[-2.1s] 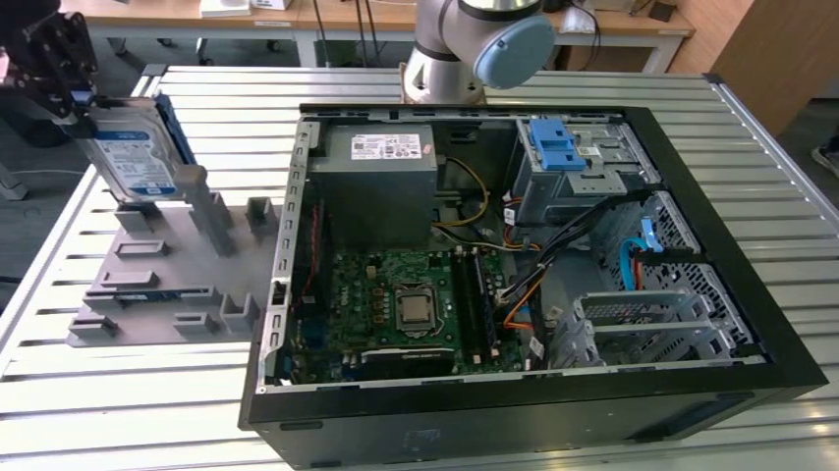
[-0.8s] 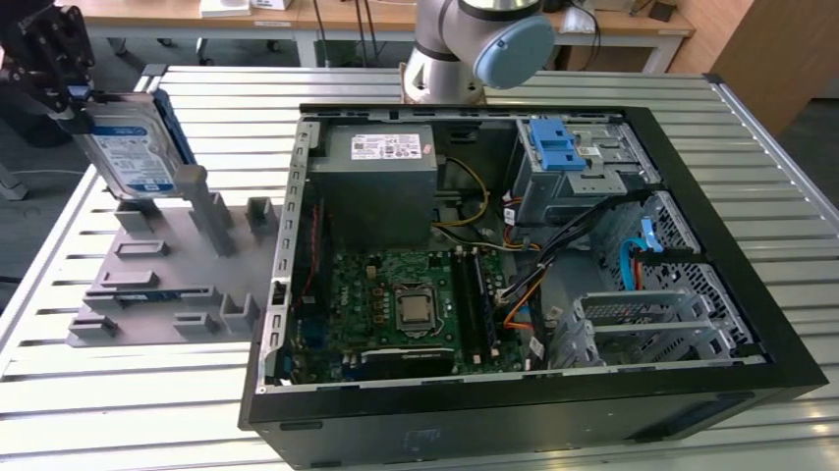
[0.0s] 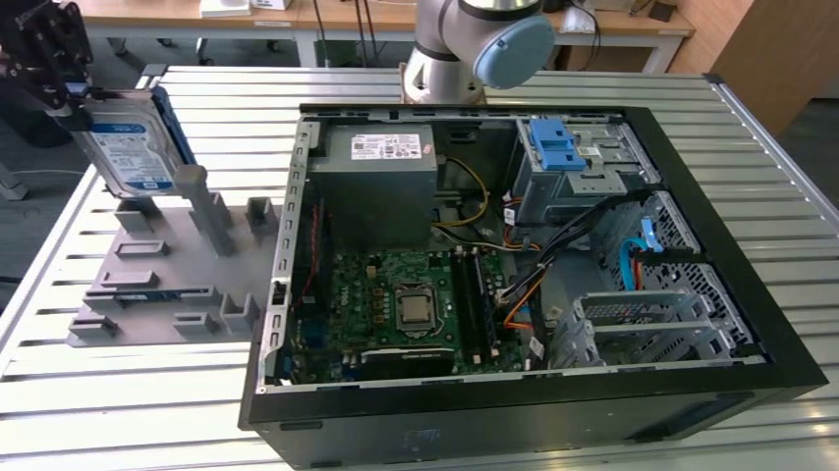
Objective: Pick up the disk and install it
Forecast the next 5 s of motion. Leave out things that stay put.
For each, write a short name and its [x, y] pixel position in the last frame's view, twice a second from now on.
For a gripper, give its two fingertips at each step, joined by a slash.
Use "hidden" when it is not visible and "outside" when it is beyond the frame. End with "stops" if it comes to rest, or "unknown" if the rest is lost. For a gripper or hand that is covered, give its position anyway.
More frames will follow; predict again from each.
hard disk in blue caddy: [135, 141] [134, 140] [133, 138] [132, 137] [132, 135] [131, 134] [130, 132] [129, 131] stops
black robot gripper: [77, 127]/[85, 109] [76, 125]/[84, 107] [74, 124]/[82, 105] [73, 122]/[81, 103] [72, 120]/[80, 102] [71, 118]/[79, 100] [69, 116]/[77, 98] [68, 115]/[76, 96] [67, 113]/[75, 95] stops

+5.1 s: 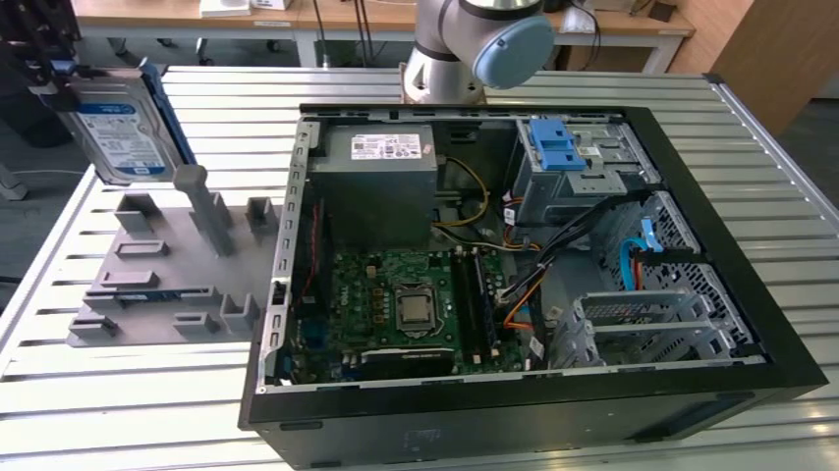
hard disk in blue caddy: [126, 124] [124, 122] [123, 120] [123, 119] [123, 118] [122, 117] [121, 116] [121, 115] [120, 113] stops
black robot gripper: [63, 107]/[72, 89] [61, 105]/[71, 87] [60, 103]/[69, 85] [59, 102]/[68, 84] [58, 101]/[68, 83] [58, 100]/[67, 82] [57, 99]/[66, 81] [56, 98]/[66, 80] [55, 95]/[64, 77] [53, 93]/[62, 74] [51, 90]/[60, 71]

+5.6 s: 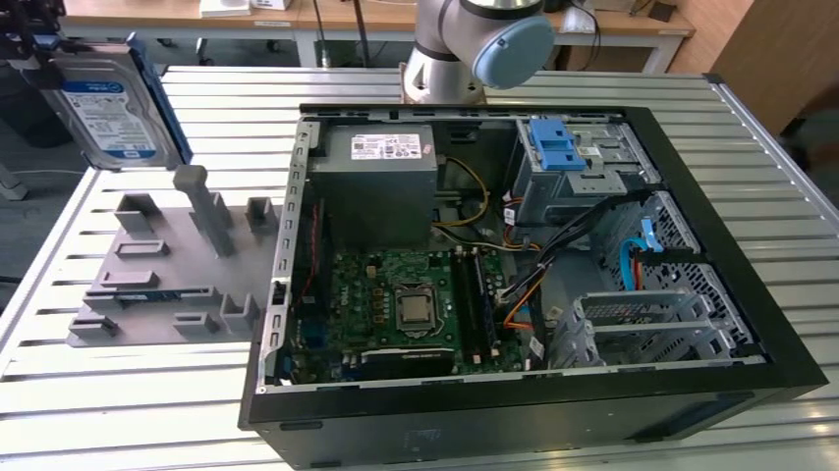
hard disk in blue caddy: [117, 105] [115, 102] [114, 99] [112, 96] [111, 94] [111, 92] [109, 89] [108, 87] stops
black robot gripper: [48, 86]/[58, 68] [46, 83]/[55, 65] [44, 80]/[53, 62] [41, 77]/[50, 59] [39, 75]/[48, 56] [38, 72]/[47, 54] [36, 70]/[45, 51] [35, 68]/[44, 50] [33, 66]/[43, 48] stops

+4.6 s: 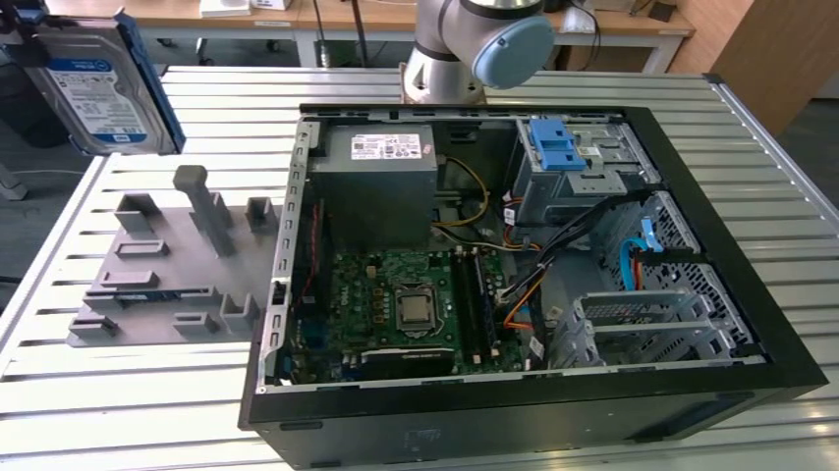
hard disk in blue caddy: [106, 84] [105, 82] [105, 81] [104, 79] [103, 77] [102, 75] [101, 74] [100, 71] stops
black robot gripper: [31, 64]/[41, 46] [30, 62]/[39, 44] [29, 60]/[38, 41] [27, 58]/[37, 39] [26, 56]/[35, 37] [25, 54]/[34, 35] [24, 51]/[33, 33] [22, 49]/[32, 30] [21, 47]/[31, 28] stops

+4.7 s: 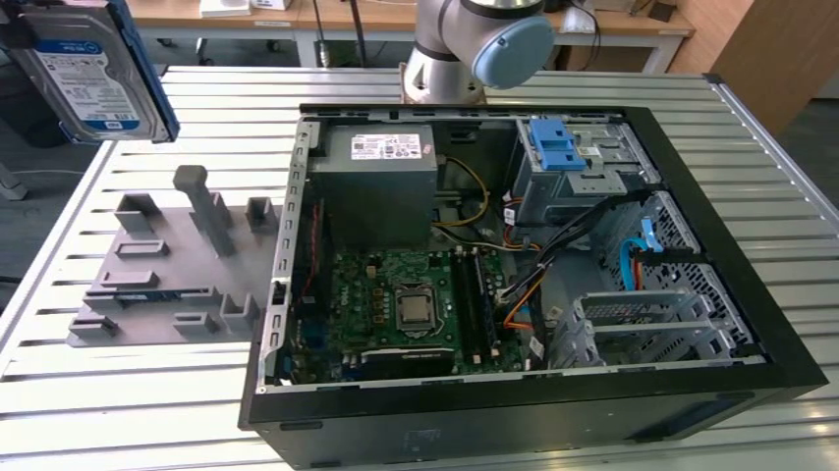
hard disk in blue caddy: [97, 67] [96, 64] [94, 62] [93, 59] [91, 56] [89, 51] [87, 46] [84, 41] [80, 34] [76, 25] [73, 21]
black robot gripper: [18, 44]/[29, 26] [17, 42]/[27, 24] [16, 41]/[26, 22] [13, 37]/[24, 19] [11, 33]/[21, 15] [8, 28]/[19, 11] [6, 23]/[16, 7] [3, 18]/[14, 2] outside outside outside

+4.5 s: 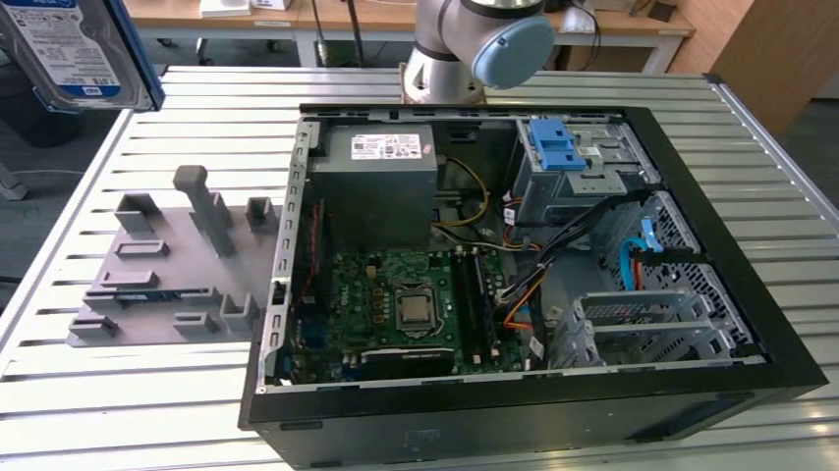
hard disk in blue caddy: [76, 25] [73, 21] [71, 17] [68, 13] [65, 9] [62, 6] [59, 4] stops

